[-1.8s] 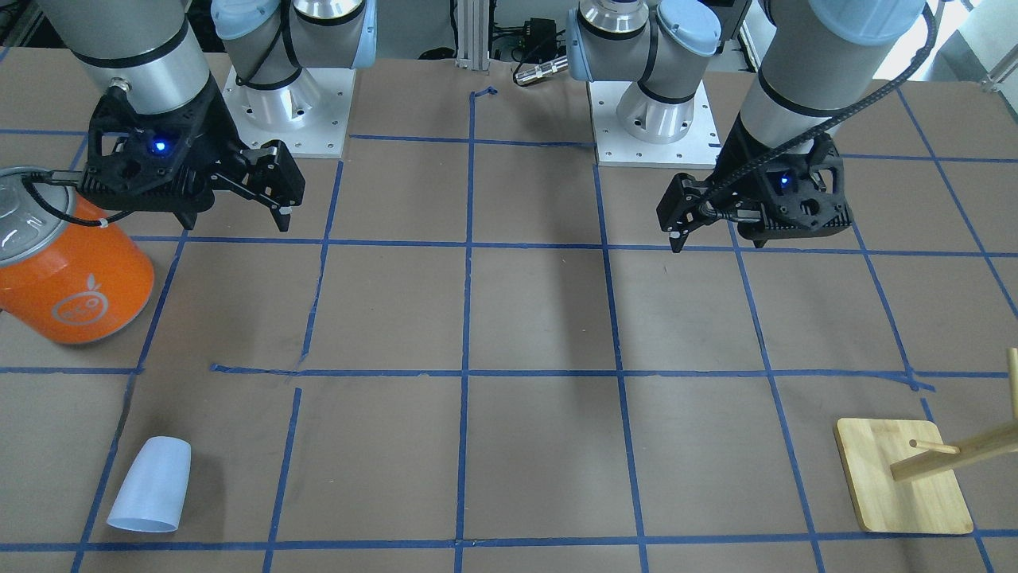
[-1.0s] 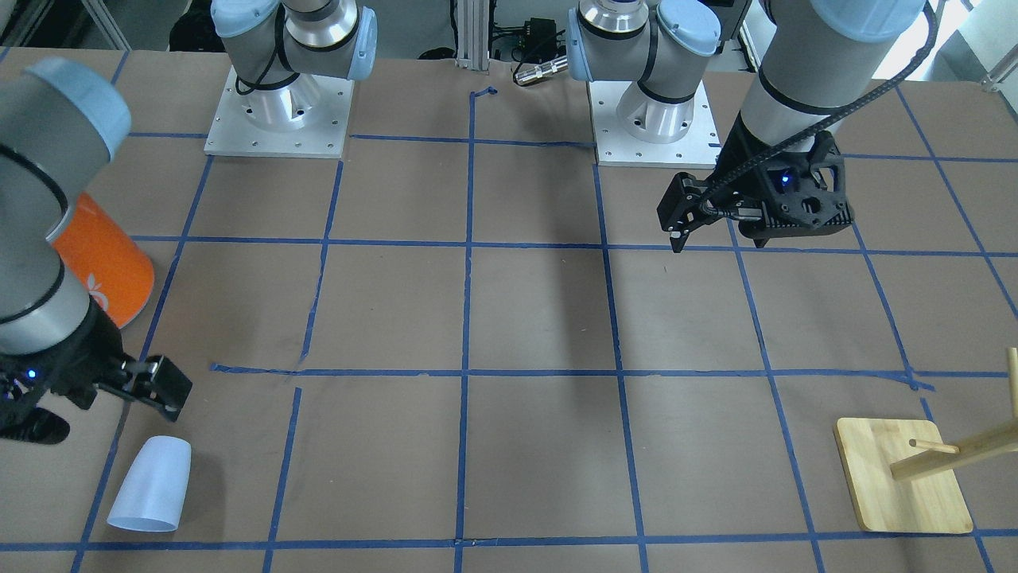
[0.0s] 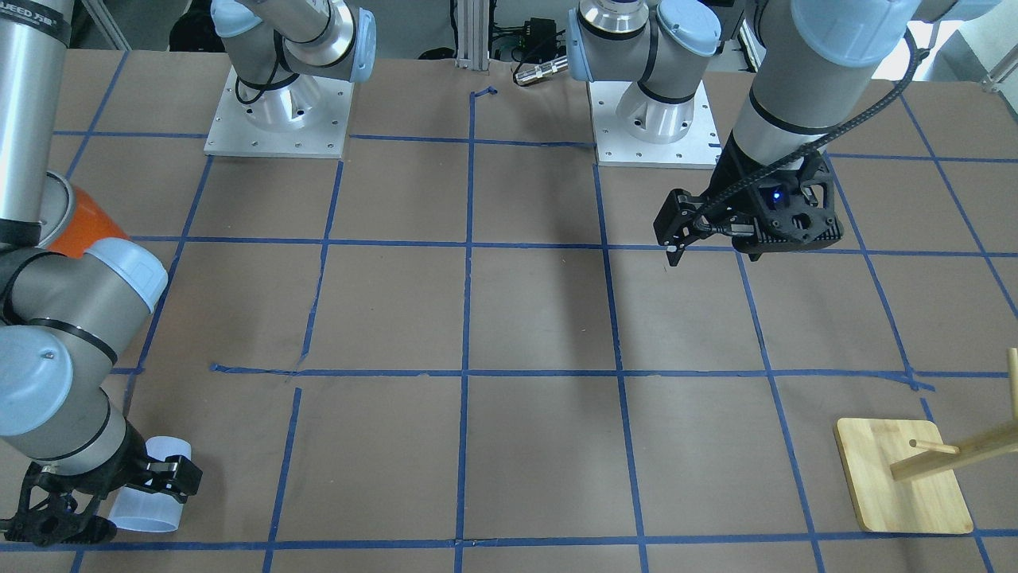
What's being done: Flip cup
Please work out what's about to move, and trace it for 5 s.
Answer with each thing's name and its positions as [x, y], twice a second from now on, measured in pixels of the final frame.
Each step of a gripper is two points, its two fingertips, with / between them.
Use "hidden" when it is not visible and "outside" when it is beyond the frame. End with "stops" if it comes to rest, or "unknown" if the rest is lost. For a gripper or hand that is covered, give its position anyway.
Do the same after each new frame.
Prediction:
pale blue cup: [151, 485] [151, 485] [156, 480] [253, 450] [371, 415] [489, 380] [513, 378] [514, 385] stops
robot's left gripper: [746, 259]/[674, 263] [754, 259]/[681, 264] [753, 259]/[681, 263] [762, 259]/[689, 264] [791, 259]/[718, 267] [793, 259]/[720, 266] [795, 259]/[722, 266] [789, 257]/[717, 264] [786, 257]/[714, 265] [775, 269]/[705, 275] [686, 326]/[629, 327]
robot's right gripper: [182, 496]/[108, 493] [188, 506]/[116, 504] [190, 503]/[126, 502] [306, 457]/[240, 473] [477, 383]/[427, 414] [534, 352]/[507, 393] [542, 364]/[530, 408] [534, 365]/[522, 408] [528, 365]/[512, 416] [477, 360]/[449, 415] [352, 306]/[293, 358]

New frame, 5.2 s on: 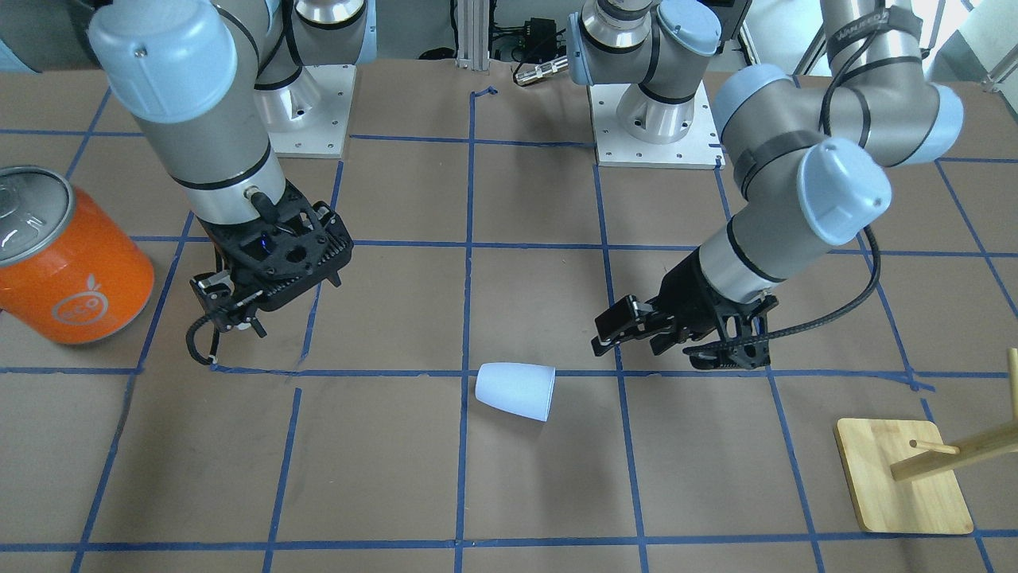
pale blue cup: [515, 392] [515, 392] [521, 392] [528, 392] [561, 401] [628, 423] [672, 436] [694, 442] [716, 448] stops
robot's left gripper: [651, 351]/[598, 351] [583, 384]/[532, 382] [555, 398]/[505, 396] [522, 400]/[501, 400] [526, 410]/[522, 411] [585, 423]/[582, 423] [692, 449]/[687, 450] [719, 465]/[714, 465] [703, 466]/[699, 466] [702, 463]/[696, 463] [738, 436]/[682, 437]
robot's right gripper: [333, 283]/[265, 329] [320, 263]/[236, 285] [273, 258]/[184, 266] [264, 253]/[175, 260] stops

